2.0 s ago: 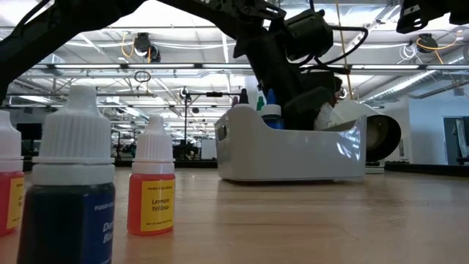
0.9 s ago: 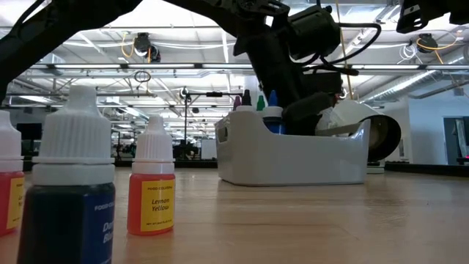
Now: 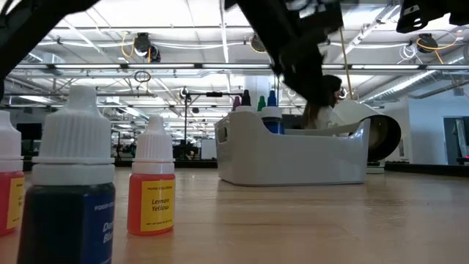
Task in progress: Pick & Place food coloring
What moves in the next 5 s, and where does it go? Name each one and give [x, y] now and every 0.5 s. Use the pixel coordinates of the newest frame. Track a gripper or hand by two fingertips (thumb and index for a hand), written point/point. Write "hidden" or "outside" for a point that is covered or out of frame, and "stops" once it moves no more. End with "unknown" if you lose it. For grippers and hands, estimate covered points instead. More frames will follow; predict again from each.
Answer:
robot's left gripper: [321, 107]/[328, 109] [244, 48]/[242, 47] [191, 75]/[191, 75] [189, 118]/[189, 118] [199, 122]/[199, 122] [203, 127]/[203, 126] [212, 138]/[212, 138] [215, 146]/[215, 146] [199, 155]/[199, 155] [124, 118]/[123, 117] [25, 71]/outside
robot's right gripper: outside outside [370, 52]/[370, 52] [364, 111]/[364, 111] [355, 138]/[355, 138] [350, 135]/[350, 135] [354, 141]/[354, 141] [356, 149]/[356, 149] [358, 149]/[358, 149] [382, 148]/[382, 148] outside

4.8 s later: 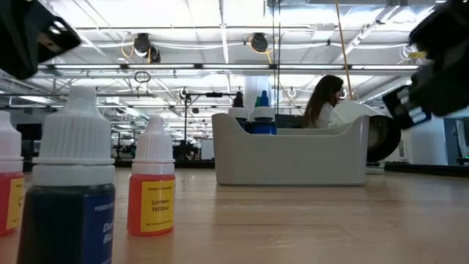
dark purple food coloring bottle: hidden hidden hidden hidden hidden hidden hidden [4, 9] hidden [298, 1] [305, 62]
hand on the right: outside outside outside outside outside outside outside outside outside [393, 110]/[398, 116] [413, 120]/[418, 127]
robot's left gripper: [31, 81]/[25, 78] outside outside outside outside outside outside outside outside outside [319, 88]/[324, 85]
robot's right gripper: [414, 98]/[414, 98] outside outside outside outside outside outside outside outside outside outside

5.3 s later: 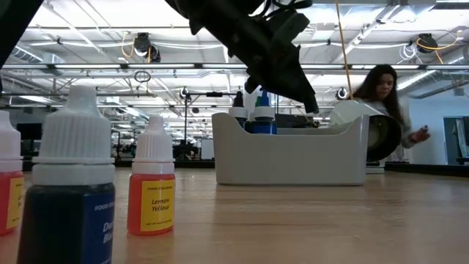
dark purple food coloring bottle: [310, 98] [312, 100] [319, 111] [322, 112] [317, 98] hidden hidden hidden hidden hidden hidden
hand on the left: outside outside outside outside outside [405, 150]/[408, 155] [433, 152]/[438, 158] [456, 154]/[463, 160] outside outside outside
hand on the right: [426, 126]/[429, 134] [416, 121]/[422, 133] [424, 120]/[428, 130] [430, 123]/[434, 131] [435, 133]/[440, 140] [436, 128]/[441, 136] [451, 128]/[456, 133] [463, 128]/[468, 132] outside outside outside
robot's left gripper: [311, 99]/[316, 96] [313, 102]/[317, 99] [317, 129]/[321, 128] [333, 100]/[336, 99] [321, 98]/[321, 98] [331, 126]/[331, 127] [328, 134]/[328, 135] [324, 135]/[326, 135] [324, 135]/[326, 135] [325, 135]/[327, 134] [334, 129]/[336, 127]

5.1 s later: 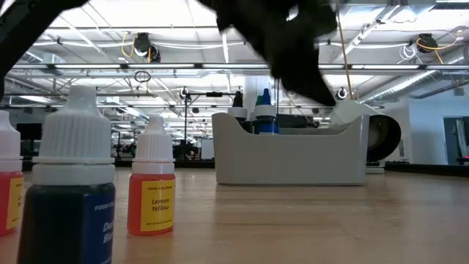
robot's left gripper: [337, 106]/[338, 103] outside outside outside outside outside [93, 28]/[90, 25] [87, 70]/[82, 67] [87, 71]/[82, 68] [90, 59]/[85, 55] [90, 60]/[85, 57]
robot's right gripper: outside outside outside outside outside outside outside outside outside [96, 13]/[105, 27] [121, 75]/[129, 93]

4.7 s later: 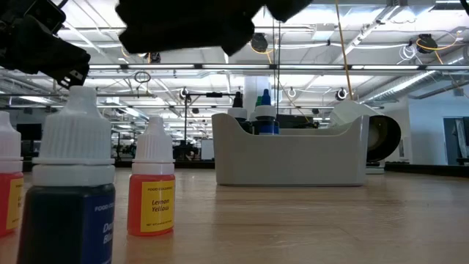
lemon yellow food coloring bottle: [152, 177] [152, 177] [152, 177] [152, 177] [151, 177] [150, 177] [161, 166] [219, 106] [278, 47] [301, 46] [302, 83]
robot's right gripper: [95, 27]/[110, 49] [110, 68]/[120, 86] [102, 114]/[114, 123] [105, 163]/[117, 159] [90, 191]/[106, 182] [104, 207]/[114, 197] [105, 202]/[112, 196] [167, 26]/[168, 36] outside [295, 85]/[297, 87] [296, 105]/[298, 107]

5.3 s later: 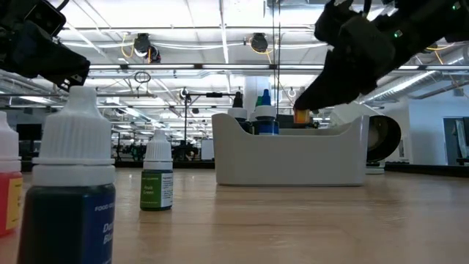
white plastic caddy: [290, 150] [295, 150] [298, 150] stops
lemon yellow food coloring bottle: [302, 106] [301, 127] [299, 140] [298, 142] hidden hidden hidden hidden hidden hidden hidden
blue-capped bottle: [265, 133] [268, 133] [272, 133] stops
robot's left gripper: [90, 66]/[85, 62] [90, 66]/[85, 62] [90, 68]/[85, 65] [90, 69]/[85, 66] [89, 70]/[85, 67] [88, 74]/[84, 70] [92, 57]/[88, 53] [95, 92]/[92, 88] [119, 64]/[115, 59] [170, 30]/[165, 25] [168, 103]/[161, 98]
robot's right gripper: [294, 110]/[295, 112] [293, 129]/[295, 130] [293, 152]/[294, 151] [291, 151]/[293, 149] [291, 132]/[294, 132] [337, 2]/[334, 8] [382, 40]/[382, 40] [388, 35]/[388, 35] [386, 34]/[386, 34] [385, 29]/[385, 29] [385, 28]/[385, 28]

